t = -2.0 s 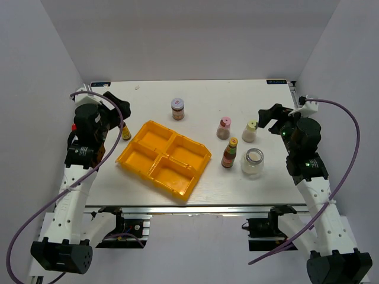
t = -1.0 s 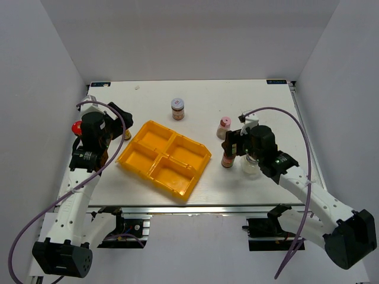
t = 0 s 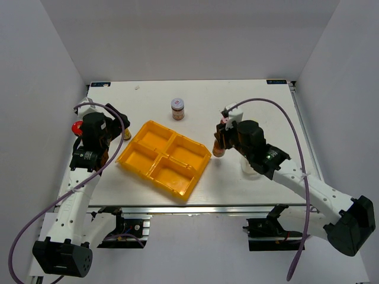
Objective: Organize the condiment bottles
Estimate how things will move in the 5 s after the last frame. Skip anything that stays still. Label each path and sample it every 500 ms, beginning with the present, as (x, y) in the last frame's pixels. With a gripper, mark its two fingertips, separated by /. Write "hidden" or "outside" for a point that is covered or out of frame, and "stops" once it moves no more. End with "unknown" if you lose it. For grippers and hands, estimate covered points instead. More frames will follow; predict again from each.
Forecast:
red sauce bottle with yellow cap: (221, 145) (202, 145) (183, 146) (175, 146) (174, 146) (174, 146) (174, 146) (174, 146) (174, 146) (174, 146) hidden
small bottle with yellow label: (124, 130) (124, 130) (124, 130) (124, 130) (124, 130) (124, 130) (125, 128) (132, 119) (169, 104) (199, 131) (196, 146)
robot's left gripper: (109, 128)/(125, 116) (109, 131)/(125, 118) (111, 130)/(128, 119) (114, 125)/(130, 115) (115, 125)/(130, 116) (116, 122)/(128, 116) (118, 122)/(124, 119) (120, 113)/(127, 110) (157, 92)/(164, 92) (198, 121)/(205, 124) (194, 136)/(201, 139)
robot's right gripper: (215, 133)/(222, 129) (183, 131)/(190, 125) (170, 138)/(176, 132) (166, 139)/(171, 133) (159, 138)/(173, 125) (171, 131)/(187, 120) (190, 131)/(208, 123) (203, 132)/(222, 126) (212, 134)/(232, 130) (217, 135)/(237, 132) (229, 134)/(250, 134)

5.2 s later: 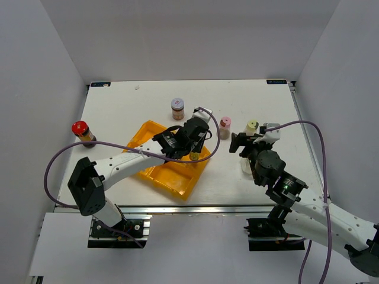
shaker with pink cap: (224, 128) (224, 128) (224, 128) (224, 128) (224, 128) (224, 128) (224, 128) (224, 127) (198, 136) (176, 152) (170, 173)
robot's left gripper: (194, 139)/(201, 142) (189, 145)/(196, 147) (186, 144)/(200, 148) (188, 128)/(209, 133) (158, 112)/(179, 110) (129, 121)/(147, 113) (127, 130)/(145, 122) (125, 130)/(143, 122) (125, 132)/(143, 124) stops
robot's right gripper: (233, 133)/(254, 134) (233, 134)/(254, 134) (233, 136)/(254, 137) (231, 135)/(252, 136) (229, 128)/(249, 128) (215, 124)/(233, 121) (218, 126)/(233, 124) (221, 122)/(231, 121) (205, 117)/(216, 112) (167, 163)/(172, 152) (165, 176)/(171, 166)

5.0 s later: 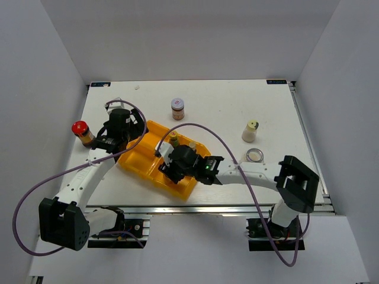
shaker with pale yellow cap: (250, 131) (250, 131) hidden (250, 131) (250, 131) (232, 141) (203, 156) (186, 172) (182, 175) stops
robot's left gripper: (126, 133)/(144, 126) (126, 133)/(144, 126) (127, 133)/(145, 125) (128, 134)/(146, 126) (129, 135)/(147, 127) (129, 135)/(146, 127) (129, 134)/(147, 127) (131, 135)/(148, 128) (134, 136)/(152, 130) (142, 124)/(159, 118) (154, 104)/(171, 100)
robot's right gripper: (165, 175)/(171, 165) (161, 179)/(171, 163) (186, 137)/(202, 124) (245, 123)/(263, 126) (244, 123)/(259, 125) (247, 121)/(258, 123) (202, 130)/(211, 123) (179, 175)/(184, 165) (175, 175)/(182, 166) (174, 178)/(185, 166) (192, 154)/(208, 143)

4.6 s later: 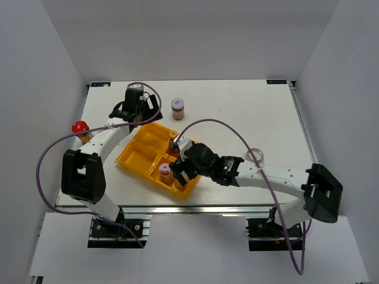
small jar with white lid: (178, 109) (178, 109) (178, 109) (178, 109) (178, 109) (175, 107) hidden hidden hidden (158, 138) (159, 139)
robot's left gripper: (144, 121)/(161, 115) (162, 100)/(179, 98) (172, 98)/(189, 100) (170, 101)/(187, 102) (170, 109)/(185, 111) (171, 109)/(183, 110) (149, 95)/(164, 94) (137, 132)/(152, 129) (147, 132)/(161, 130) (152, 140)/(165, 138) (153, 137)/(168, 135)
robot's right gripper: (173, 175)/(186, 161) (207, 146)/(225, 138) (223, 143)/(242, 139) (223, 144)/(242, 141) (224, 145)/(243, 141) (224, 145)/(244, 141) (226, 147)/(245, 144) stops

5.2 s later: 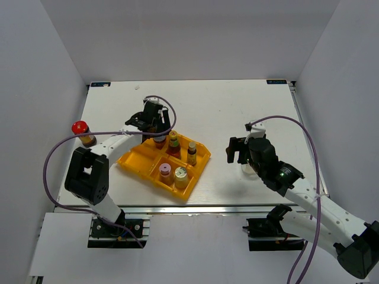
dark jar with red lid: (83, 134) (83, 134) (83, 134) (82, 133) (82, 133) (82, 133) (96, 131) (122, 128) (142, 127) (147, 130) (148, 130)
robot's left gripper: (152, 133)/(168, 131) (130, 123)/(148, 116) (85, 137)/(99, 123) (73, 141)/(85, 126) (72, 136)/(84, 121) (73, 135)/(85, 122) (81, 132)/(92, 121) (128, 117)/(143, 111) (133, 124)/(148, 119) (139, 129)/(154, 125) (138, 127)/(156, 122)
robot's right gripper: (227, 149)/(246, 146) (227, 149)/(246, 146) (226, 150)/(245, 147) (224, 150)/(243, 147) (223, 149)/(242, 146) (226, 145)/(246, 143) (227, 145)/(246, 143) (228, 147)/(248, 144) (229, 148)/(248, 145) (230, 149)/(249, 146) (242, 157)/(262, 158)

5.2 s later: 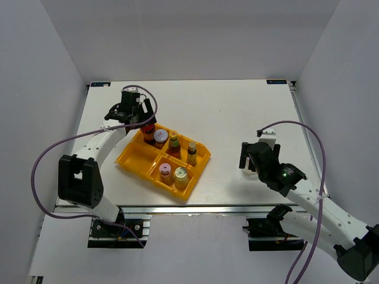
large clear glass jar: (252, 163) (252, 162) (252, 161) (250, 160) (245, 154) (225, 129) (169, 135) (148, 148) (141, 152) (141, 153) (141, 158)
robot's left gripper: (135, 125)/(153, 120) (101, 130)/(117, 118) (103, 139)/(119, 127) (104, 139)/(120, 127) (106, 140)/(122, 128) (104, 140)/(120, 127) (95, 141)/(110, 128) (90, 144)/(104, 129) (85, 150)/(97, 134) stops
robot's right gripper: (244, 158)/(264, 159) (246, 155)/(265, 157) (243, 153)/(262, 155) (245, 153)/(261, 154) (241, 150)/(257, 150) (224, 122)/(240, 115) (162, 139)/(169, 122) (142, 161)/(143, 143) (129, 150)/(140, 135) (129, 150)/(141, 138) (130, 156)/(142, 146)

